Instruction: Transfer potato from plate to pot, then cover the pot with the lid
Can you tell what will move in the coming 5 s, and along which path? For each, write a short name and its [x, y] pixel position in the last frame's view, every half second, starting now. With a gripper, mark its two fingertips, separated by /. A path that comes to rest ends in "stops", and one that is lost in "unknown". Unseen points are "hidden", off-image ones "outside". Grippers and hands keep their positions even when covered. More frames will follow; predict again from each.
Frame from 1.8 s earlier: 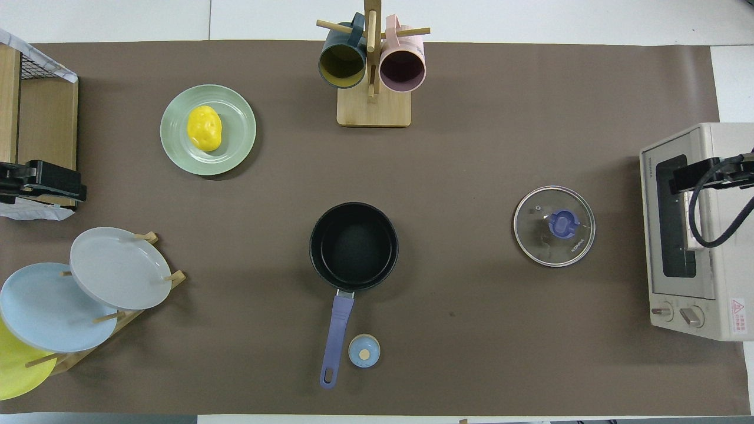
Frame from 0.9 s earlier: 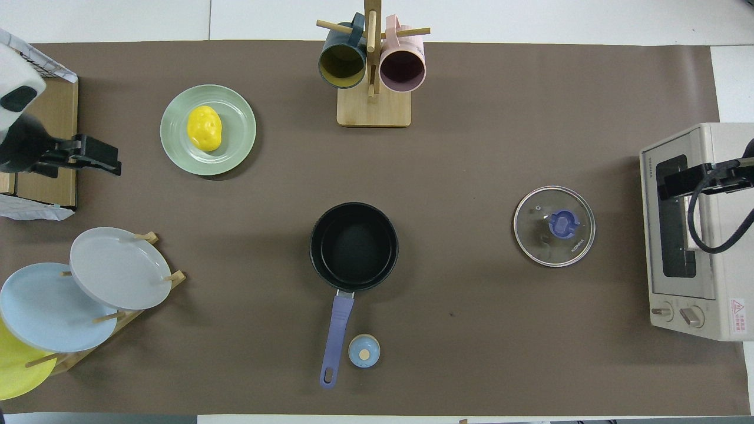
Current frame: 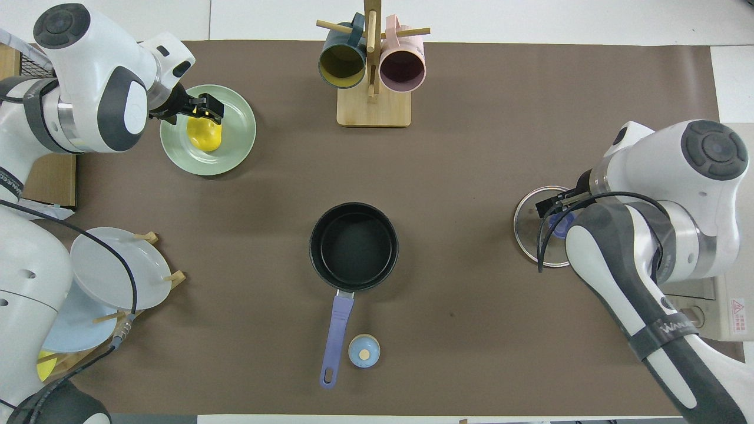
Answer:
yellow potato: [205, 128] [205, 128] [204, 130] [196, 117] [320, 219] [350, 252] [358, 260] hidden [359, 261] stops
glass lid with blue knob: [554, 226] [554, 226] [554, 226] [554, 226] [554, 226] [552, 226] [573, 205] [577, 202] [572, 204] [481, 217] [394, 240]
robot's left gripper: [217, 118]/[176, 119] [219, 124]/[180, 126] [216, 121]/[188, 123] [225, 119]/[191, 128] [349, 214]/[316, 220] [362, 241]/[332, 245] [371, 255]/[343, 258] [374, 256]/[346, 259] [357, 224]/[311, 231] [232, 167]/[173, 177] [111, 157]/[52, 161]
robot's right gripper: [581, 201]/[540, 214] [578, 218]/[537, 230] [585, 218]/[546, 231] [582, 221]/[544, 233] [577, 223]/[545, 234] [574, 224]/[547, 233] [589, 204]/[559, 215] [609, 196]/[574, 207] [600, 199]/[565, 209] [519, 209]/[484, 218] [397, 244]/[363, 250]

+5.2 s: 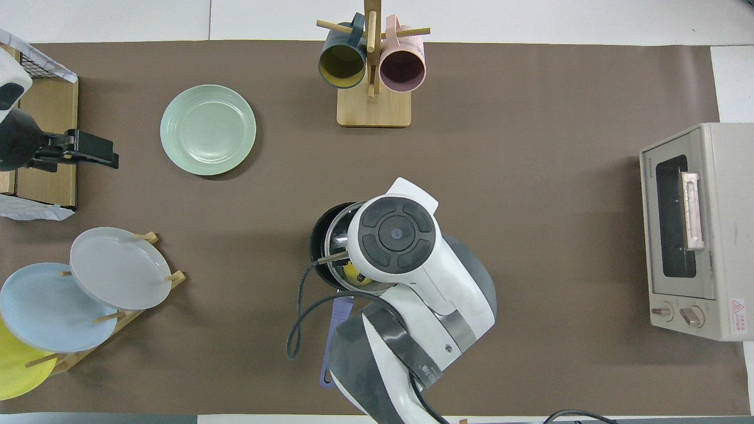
glass lid with blue knob: [370, 249] [352, 255] [353, 250] stops
robot's left gripper: [112, 161]/[54, 164] [88, 184]/[23, 187] [98, 189]/[34, 191] [99, 188]/[35, 190] [98, 188]/[31, 189] [97, 188]/[30, 190] [95, 186]/[28, 188] [94, 179]/[28, 182] stops
robot's right gripper: [388, 249]/[354, 256] [368, 259]/[335, 265] [366, 250]/[333, 257] [366, 247]/[334, 255] [367, 247]/[335, 255] [372, 246]/[330, 256] [378, 234]/[331, 245] [434, 198]/[377, 202] [637, 180]/[569, 178] [689, 189]/[624, 191] [708, 191]/[643, 193]

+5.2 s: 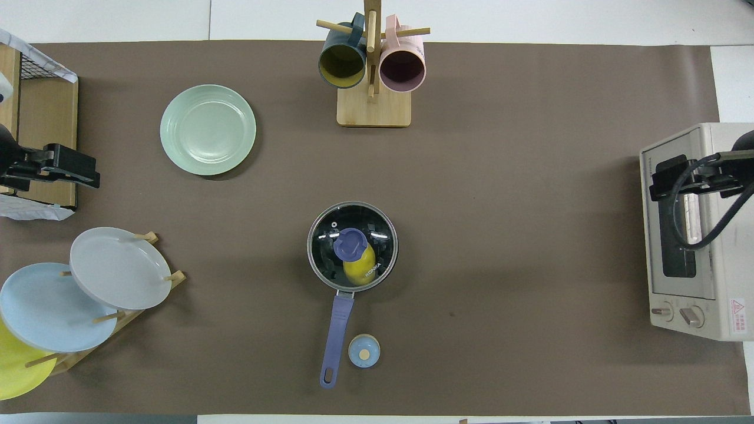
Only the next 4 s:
robot's right gripper: [723, 189]/[659, 192] [721, 184]/[656, 189] [722, 182]/[657, 189] [723, 183]/[658, 190] [731, 184]/[666, 189] stops

